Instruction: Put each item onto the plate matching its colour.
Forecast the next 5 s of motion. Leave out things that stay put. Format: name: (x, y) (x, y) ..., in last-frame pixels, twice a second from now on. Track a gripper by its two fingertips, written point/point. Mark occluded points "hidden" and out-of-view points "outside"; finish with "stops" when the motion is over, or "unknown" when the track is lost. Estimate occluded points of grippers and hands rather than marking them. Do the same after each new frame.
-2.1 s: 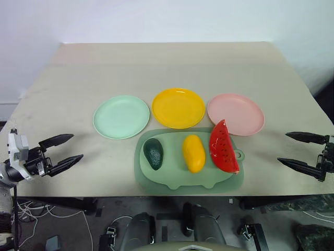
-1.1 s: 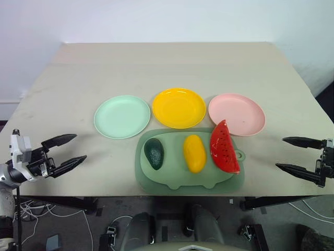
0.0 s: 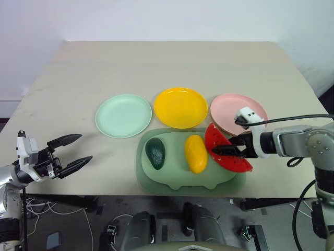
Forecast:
red watermelon slice: (223, 151) (225, 143) (231, 123) (244, 111) (237, 109) stops
yellow mango: (194, 153) (194, 153) (194, 153) (194, 153) (194, 153) (194, 153) (194, 153) (189, 147) (176, 114) (171, 100) (171, 107)
left gripper: (82, 135)/(93, 156) (83, 134)/(94, 155) (83, 133)/(95, 154) (85, 132)/(96, 153) (86, 131)/(98, 152) (89, 132)/(100, 154) (92, 136)/(103, 158) (94, 137)/(105, 160) (100, 138)/(109, 163) (107, 148)/(111, 176) (105, 147)/(110, 174)
right gripper: (218, 144)/(212, 150) (219, 138)/(211, 146) (225, 119)/(217, 127) (239, 110)/(233, 115) (246, 82)/(233, 100) (212, 108)/(217, 127) (191, 135)/(208, 147) (176, 144)/(198, 153) (167, 108)/(181, 126) (169, 91)/(169, 109) (168, 95)/(171, 117)

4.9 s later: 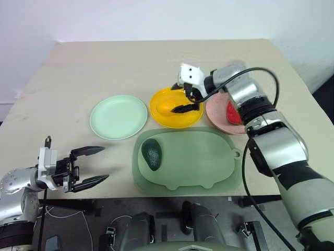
dark green avocado: (153, 154) (153, 154) (154, 154) (154, 153) (158, 155) (160, 156) (161, 157) (161, 159) (170, 160) stops
mint green plate: (119, 117) (119, 117) (122, 116) (123, 116) (124, 115) (124, 115) (124, 115) (124, 115) (124, 115) (124, 115) (125, 112)
left gripper: (105, 148)/(110, 175) (105, 144)/(110, 170) (127, 136)/(127, 162) (152, 127)/(147, 151) (164, 140)/(155, 163) (156, 142)/(148, 165) (157, 139)/(148, 163) (162, 149)/(154, 173) (161, 151)/(159, 166) (161, 146)/(158, 160) (167, 137)/(161, 159)
right gripper: (171, 89)/(171, 111) (159, 118)/(173, 143) (191, 130)/(198, 156) (225, 140)/(221, 166) (231, 146)/(224, 170) (230, 143)/(222, 168) (225, 141)/(218, 166) (224, 141)/(218, 165) (224, 142)/(217, 165) (223, 141)/(217, 165) (223, 144)/(217, 167)

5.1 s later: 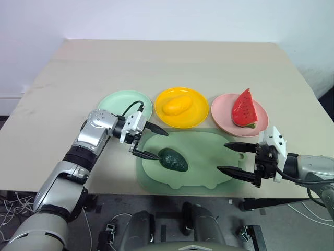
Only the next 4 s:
dark green avocado: (173, 159) (173, 159) (173, 159) (173, 158) (165, 142) (131, 97) (113, 105) (114, 107) (117, 108)
left gripper: (169, 135)/(161, 158) (175, 144)/(167, 167) (180, 149)/(172, 171) (181, 151)/(175, 172) (171, 134)/(169, 153) (133, 89)/(141, 103) (117, 98)/(126, 108) (106, 95)/(120, 109) (84, 112)/(101, 128)
right gripper: (223, 145)/(217, 167) (225, 147)/(218, 170) (226, 147)/(218, 170) (226, 148)/(218, 170) (226, 145)/(218, 167) (226, 143)/(219, 164) (224, 142)/(216, 163) (230, 137)/(221, 158) (237, 133)/(226, 154)

